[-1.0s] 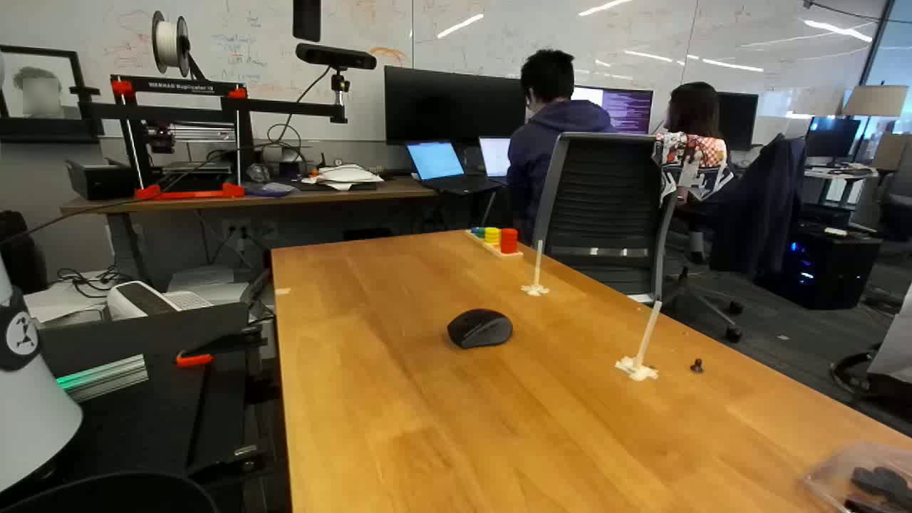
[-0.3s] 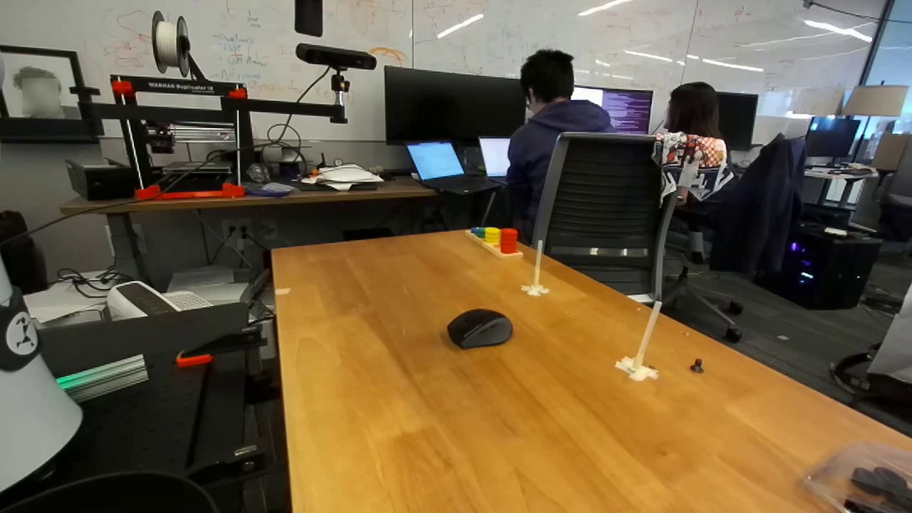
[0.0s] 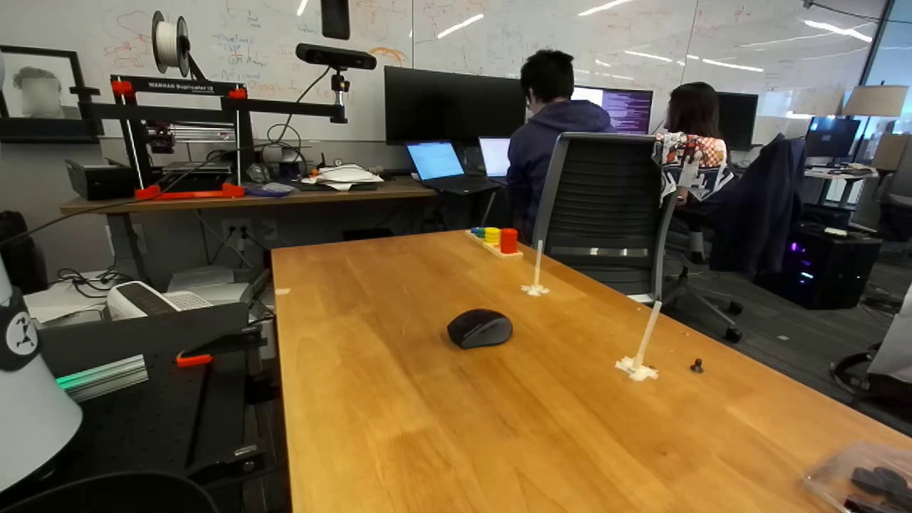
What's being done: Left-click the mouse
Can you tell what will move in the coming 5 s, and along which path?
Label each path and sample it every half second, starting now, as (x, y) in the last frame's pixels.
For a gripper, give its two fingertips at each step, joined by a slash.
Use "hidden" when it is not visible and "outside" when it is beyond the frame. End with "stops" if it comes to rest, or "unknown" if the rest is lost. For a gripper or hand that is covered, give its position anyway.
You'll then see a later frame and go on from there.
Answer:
gripper: outside/(337, 34) (459, 38)/(436, 97) (479, 161)/(451, 181) (496, 218)/(464, 218) (497, 237)/(460, 233) (501, 252)/(474, 252) (485, 258)/(482, 258) (472, 264)/(471, 264) (466, 292)/(465, 292) (467, 315)/(467, 315) (470, 324)/(469, 324)

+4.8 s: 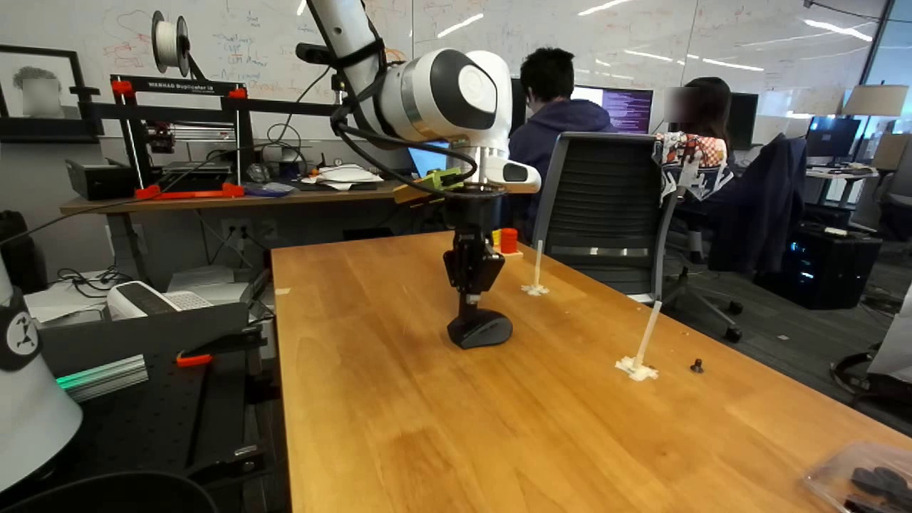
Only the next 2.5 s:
gripper: (468, 321)/(468, 321) (473, 320)/(473, 320) (482, 306)/(482, 306) (506, 239)/(506, 239) (483, 170)/(483, 170) (465, 146)/(458, 144)

